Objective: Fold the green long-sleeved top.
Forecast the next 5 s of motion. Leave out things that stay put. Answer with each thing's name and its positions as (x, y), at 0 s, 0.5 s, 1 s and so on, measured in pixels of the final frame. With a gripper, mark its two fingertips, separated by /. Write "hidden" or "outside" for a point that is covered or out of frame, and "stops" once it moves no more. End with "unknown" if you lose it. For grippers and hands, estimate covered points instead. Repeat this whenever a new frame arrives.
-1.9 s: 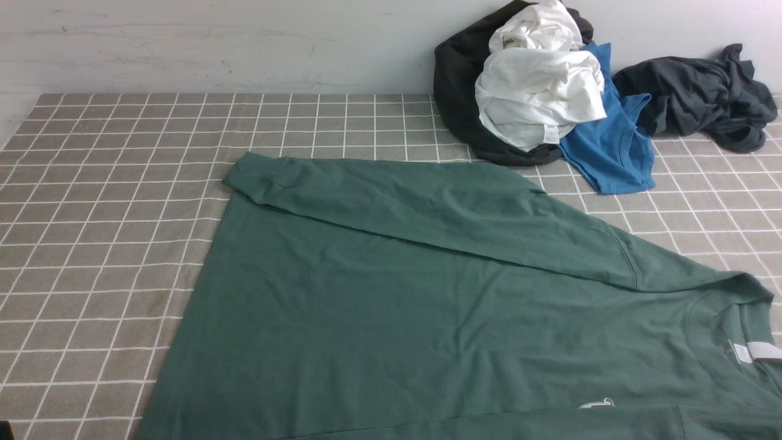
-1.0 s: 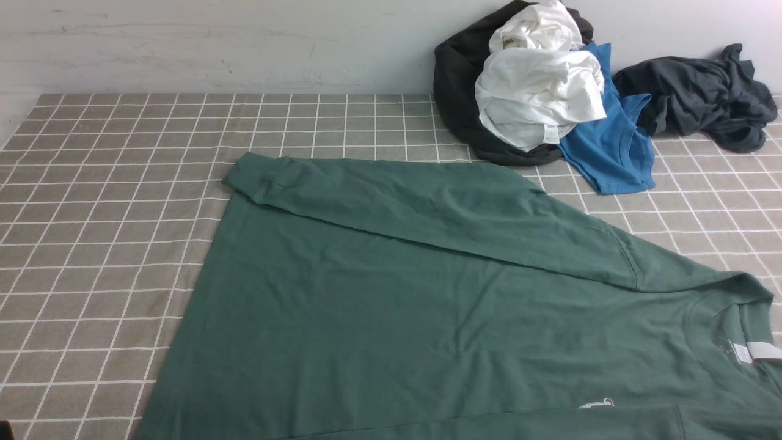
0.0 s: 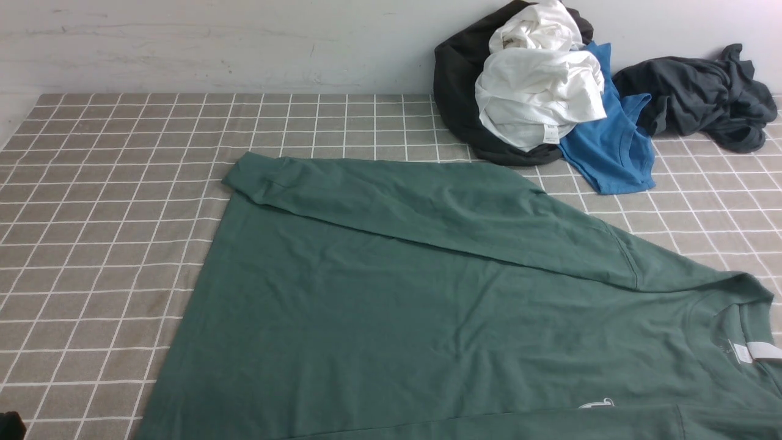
robot's left gripper: (12, 430)/(12, 430) (61, 414)/(61, 414) (76, 403)/(76, 403) (87, 366)/(87, 366) outside outside outside (187, 394)/(187, 394) (240, 286)/(240, 286) (223, 285)/(237, 294) (208, 172)/(249, 182)
robot's right gripper: outside outside outside outside (682, 401)/(682, 401) (649, 426)/(649, 426) (648, 422)/(648, 422) (648, 417)/(648, 417) (661, 415)/(661, 415) (675, 395)/(675, 395) (672, 288)/(672, 288)

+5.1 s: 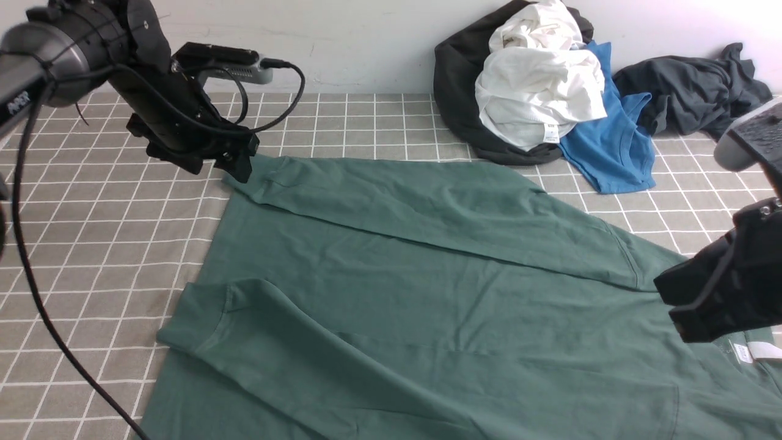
green long-sleeved top: (440, 319) (440, 319) (440, 319) (440, 323) (440, 327) (440, 332) (440, 335) stops
robot's left gripper: (207, 168)/(248, 175) (227, 168)/(264, 170) (238, 170)/(256, 171) (240, 166)/(246, 166) (182, 219)/(185, 219) (122, 369)/(127, 370) (161, 400)/outside outside outside outside outside
robot's right gripper: (667, 288)/(667, 288) (669, 308)/(669, 308) (671, 310)/(671, 310) (672, 312)/(672, 312) (696, 310)/(697, 310) (710, 347)/(710, 347) (710, 402)/(717, 391) (702, 410)/(718, 387) (697, 403)/(713, 381) (696, 403)/(712, 380) outside/(708, 438)

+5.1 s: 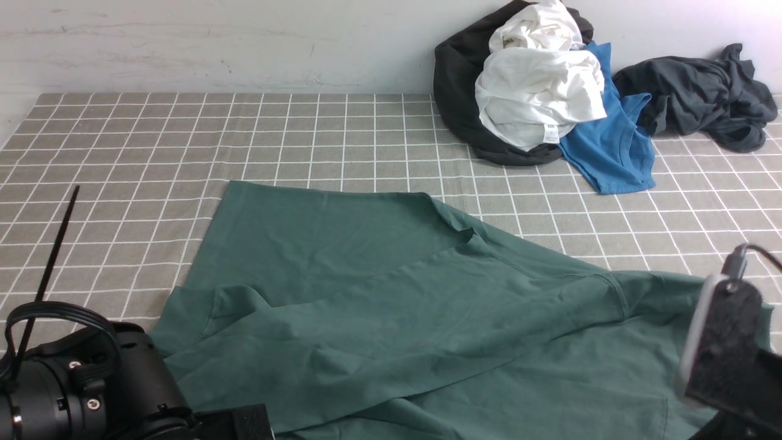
green long-sleeved top: (435, 337) (435, 337) (435, 337) (419, 311) (423, 275) (428, 264) stops
robot's left gripper: outside outside outside (148, 352)/(149, 354) (191, 176)/(192, 177) (211, 183)/(214, 186) (190, 170)/(220, 186) (226, 202)/(230, 204) (227, 208)/(227, 208) (270, 220)/(270, 220) (243, 219)/(243, 219)
robot's right gripper: outside outside outside (630, 334)/(631, 331) (593, 222)/(594, 220) (560, 212)/(563, 208) (554, 176)/(578, 164) (431, 254)/(450, 238) (483, 164)/(508, 161) (602, 90)/(633, 80) (711, 229)/(748, 221)

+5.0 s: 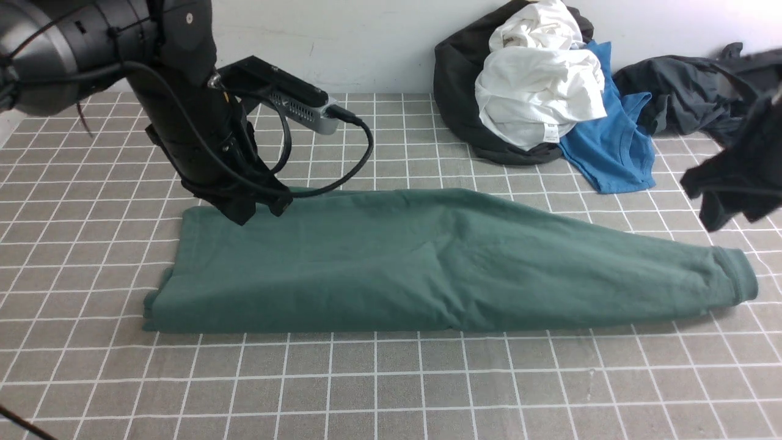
green long-sleeved top: (428, 265) (428, 265) (426, 265) (468, 257) (533, 246) (485, 258) (474, 265) stops
robot's left gripper: (243, 216)/(243, 216) (243, 241)/(243, 241) (244, 240)/(244, 240) (237, 241)/(237, 241) (207, 196)/(207, 196) (177, 169)/(177, 169) (178, 191)/(178, 191) (179, 187)/(179, 187) (182, 183)/(182, 183) (147, 257)/(147, 257) (48, 364)/(48, 364)
robot's right gripper: (708, 224)/(744, 215) (693, 249)/(751, 246) (682, 291)/(736, 291) (734, 257)/(739, 256) (750, 70)/(756, 67) (424, 210)/(428, 207) (387, 198)/(425, 169) (373, 304)/(408, 279) (373, 248)/(409, 220) (528, 293)/(566, 279) (551, 242)/(589, 229)

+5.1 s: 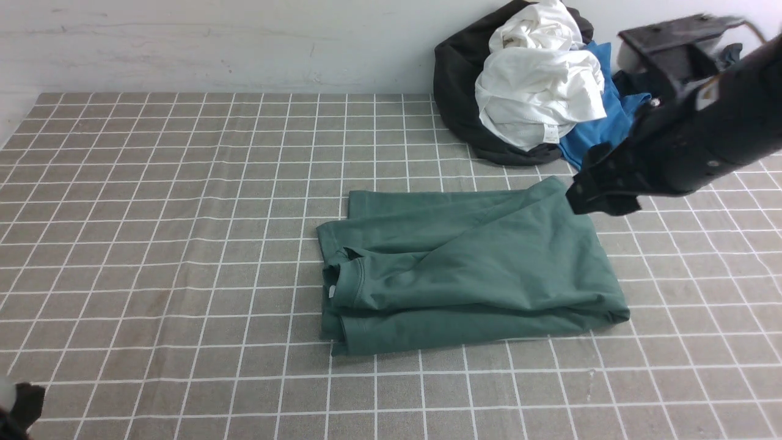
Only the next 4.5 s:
robot's left gripper: (29, 401)/(29, 401) outside outside outside outside outside outside (7, 388)/(7, 388) outside outside
robot's right gripper: (576, 205)/(617, 190) (763, 228)/(771, 224) outside outside outside outside stops

